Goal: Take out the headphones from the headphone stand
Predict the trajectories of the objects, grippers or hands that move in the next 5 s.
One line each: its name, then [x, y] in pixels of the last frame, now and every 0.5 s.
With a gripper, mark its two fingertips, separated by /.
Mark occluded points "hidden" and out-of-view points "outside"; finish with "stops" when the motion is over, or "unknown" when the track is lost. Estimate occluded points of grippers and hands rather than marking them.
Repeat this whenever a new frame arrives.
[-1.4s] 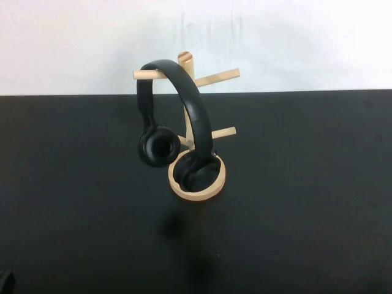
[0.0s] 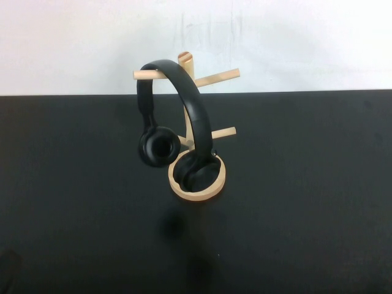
black headphones: [179, 127] [179, 127] [179, 127] [183, 127] [184, 127] [183, 127] [182, 127] [180, 125] [178, 122] [165, 112] [98, 141]
black robot gripper: [17, 255]/[9, 252] [35, 230]/[26, 227] [120, 181]/[115, 173] [171, 135]/[156, 125] [202, 103]/[181, 93] [202, 92]/[183, 84] [203, 84]/[186, 76] [208, 85]/[192, 78] [213, 86]/[197, 80] [210, 77]/[196, 72] [161, 126]/[151, 118]

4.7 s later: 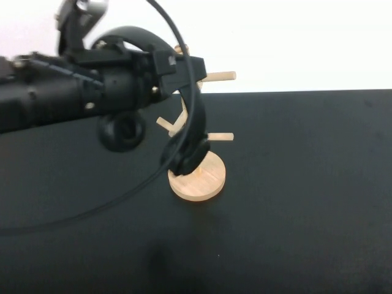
black headphones: [153, 103] [61, 167] [75, 193] [94, 198] [114, 203] [133, 208] stops
black robot gripper: [205, 69]/[191, 64] [132, 164]/[124, 154] [141, 194]/[136, 183] [153, 196]/[142, 187] [164, 199]/[148, 192] [176, 202]/[154, 197] [152, 203]/[141, 187] [129, 204]/[129, 178] [110, 205]/[118, 170] outside outside

